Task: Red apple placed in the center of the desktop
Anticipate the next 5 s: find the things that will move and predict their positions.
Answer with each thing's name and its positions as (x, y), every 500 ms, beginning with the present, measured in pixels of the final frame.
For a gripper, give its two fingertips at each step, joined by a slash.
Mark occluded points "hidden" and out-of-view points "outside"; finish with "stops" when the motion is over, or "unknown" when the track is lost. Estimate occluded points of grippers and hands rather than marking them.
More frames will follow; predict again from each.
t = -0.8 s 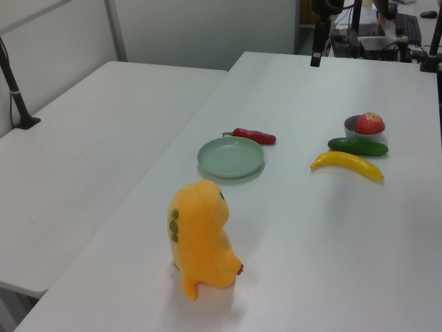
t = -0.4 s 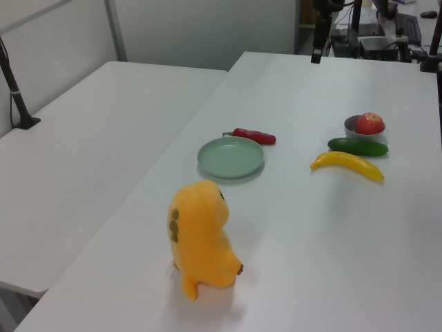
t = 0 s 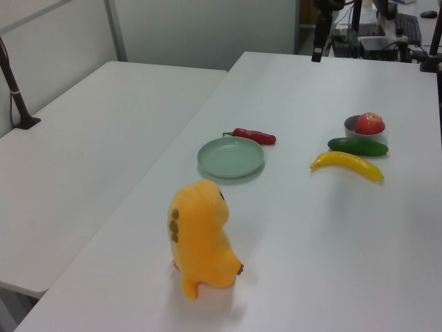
red apple: (369, 125) (369, 125) (369, 125) (369, 125) (369, 125) (369, 125) (369, 125) (370, 125) (370, 115) (353, 93) (320, 105)
gripper: (319, 49)/(315, 61) (329, 53)/(327, 66) (344, 72)/(353, 86) (345, 102)/(356, 115) (354, 112)/(369, 125) (359, 113)/(376, 126) (364, 116)/(379, 127) (365, 118)/(378, 127) (368, 107)/(381, 116) (353, 81)/(364, 90) (323, 91)/(329, 101)

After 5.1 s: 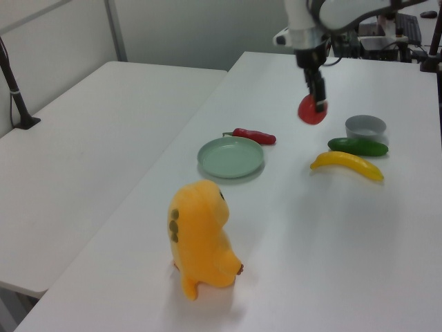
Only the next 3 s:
red apple: (312, 109) (297, 134) (288, 149) stops
gripper: (315, 100)/(320, 110) (295, 128)/(298, 139) (292, 138)/(295, 150) (290, 132)/(295, 147) (296, 103)/(299, 119) (335, 46)/(332, 62) (350, 30)/(342, 40)

